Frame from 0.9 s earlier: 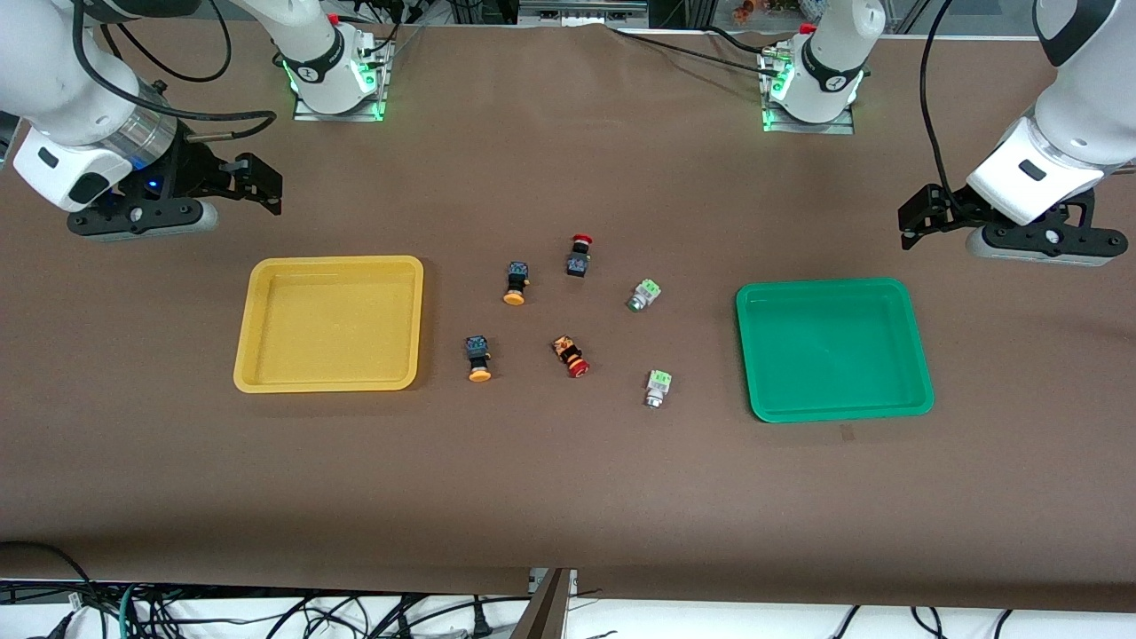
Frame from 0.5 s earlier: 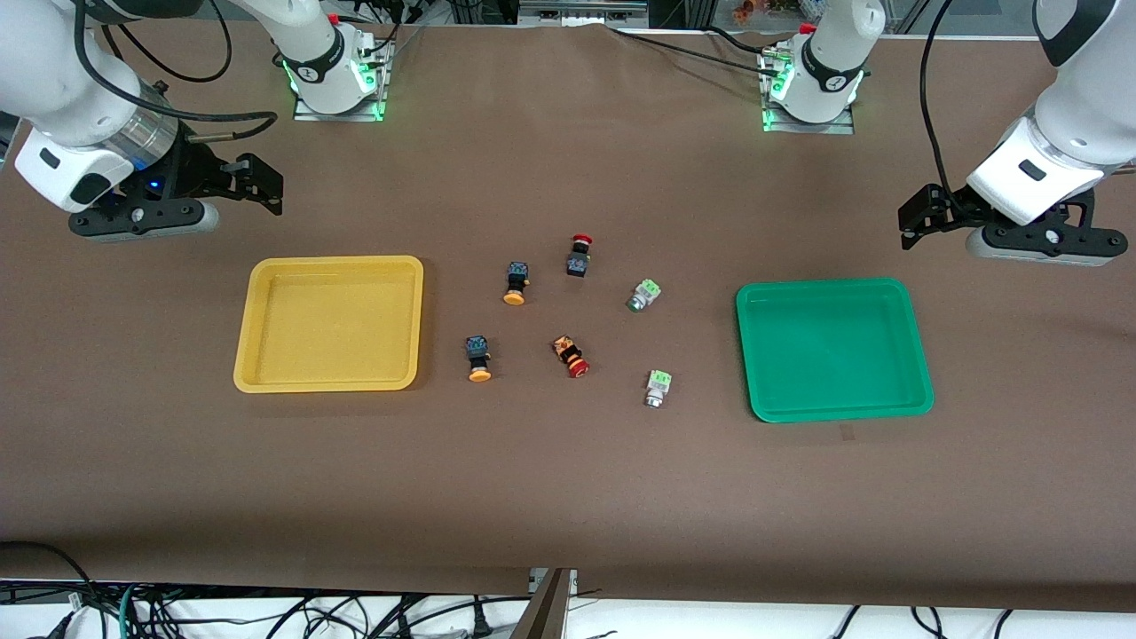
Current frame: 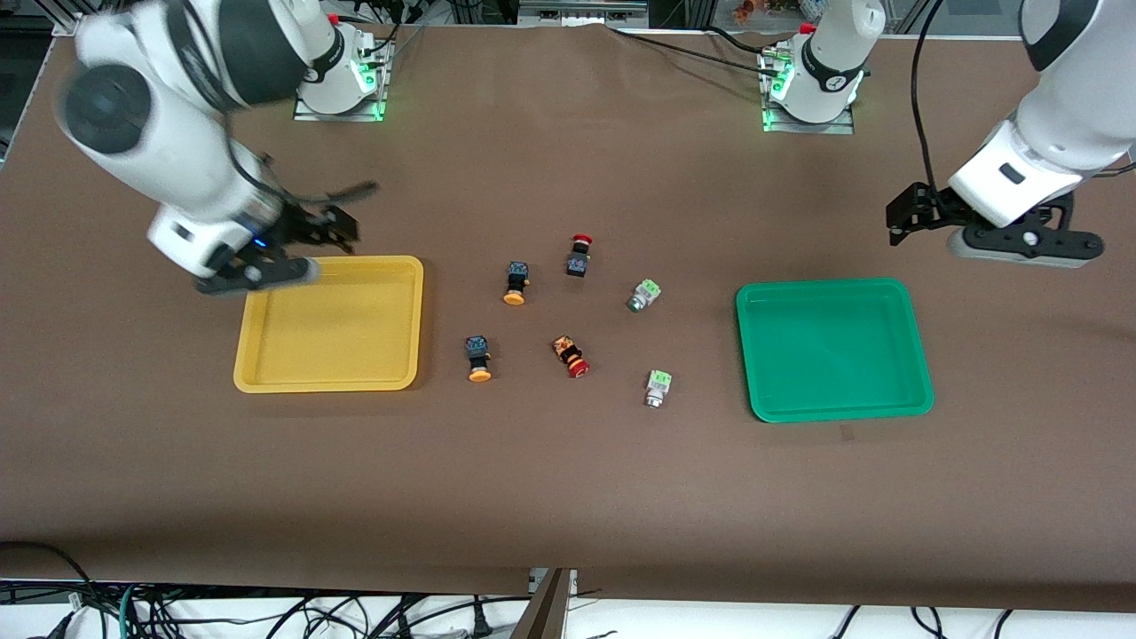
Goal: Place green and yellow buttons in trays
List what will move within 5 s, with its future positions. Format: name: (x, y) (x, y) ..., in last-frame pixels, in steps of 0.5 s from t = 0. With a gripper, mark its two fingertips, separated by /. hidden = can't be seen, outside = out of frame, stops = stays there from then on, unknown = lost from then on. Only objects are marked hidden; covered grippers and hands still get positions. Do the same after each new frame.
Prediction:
yellow button with black body: (477, 359) (477, 359) (477, 359) hidden (412, 326) (383, 322) (373, 332) (373, 332) (373, 332) (373, 332) hidden
yellow button with black body: (515, 282) (515, 282) (515, 282) (515, 282) (515, 282) (515, 282) (515, 282) (515, 282) (515, 282) (465, 294) (392, 312)
green and white button: (657, 387) (657, 387) (657, 387) (657, 387) (651, 387) hidden hidden (790, 360) stops
robot's left gripper: (893, 239)/(963, 245) (783, 280)/(839, 294) (662, 363)/(709, 382) (625, 372)/(668, 389) (640, 382)/(660, 390) (702, 354)/(723, 361) (785, 350)/(805, 360) (739, 332)/(784, 353) (644, 293)/(688, 312) (624, 283)/(664, 302) (632, 290)/(652, 299)
robot's right gripper: (282, 257)/(344, 247) (416, 326)/(467, 320) (445, 351)/(490, 346) (463, 350)/(484, 348) (385, 341)/(407, 338) (353, 324)/(384, 320) (370, 308)/(415, 308) (470, 278)/(511, 288) (501, 279)/(536, 289) (469, 292)/(490, 296) (332, 321)/(356, 317)

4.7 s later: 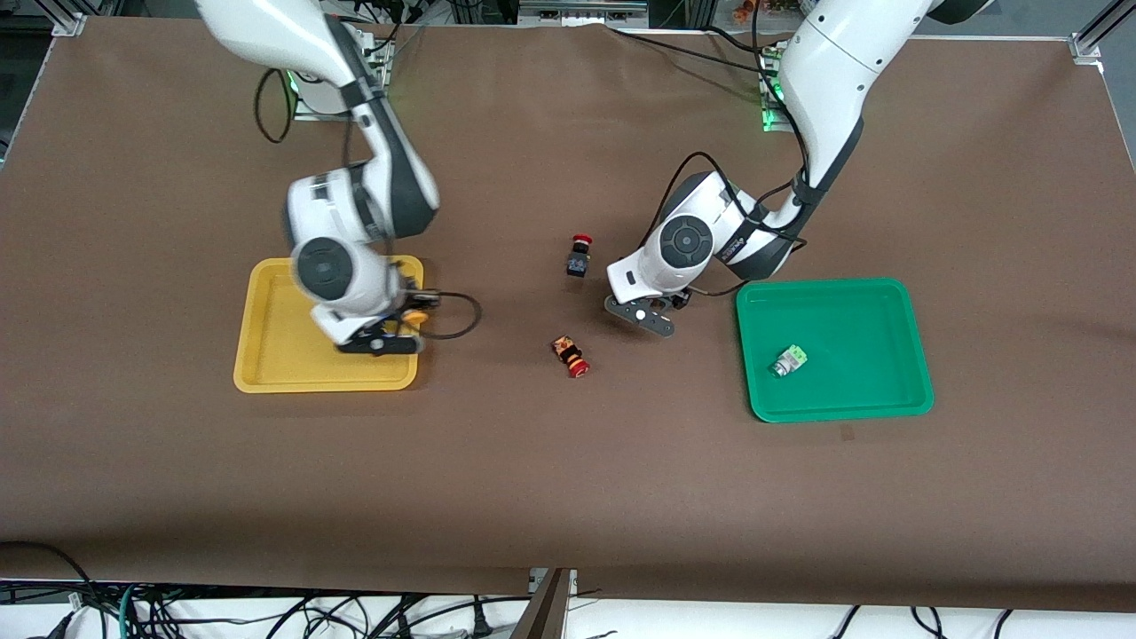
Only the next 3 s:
yellow button with black body: (414, 305) (372, 317) (330, 330) (316, 334) stops
robot's left gripper: (624, 283)/(659, 299) (642, 292)/(661, 301) (781, 319)/(802, 331) (824, 337)/(842, 350) (830, 328)/(875, 358) (886, 262)/(957, 278) (923, 228)/(995, 230)
robot's right gripper: (398, 305)/(421, 305) (306, 328)/(337, 322) (307, 329)/(355, 323) (298, 291)/(354, 286) (244, 250)/(306, 243) (226, 254)/(288, 248) (210, 257)/(274, 249)

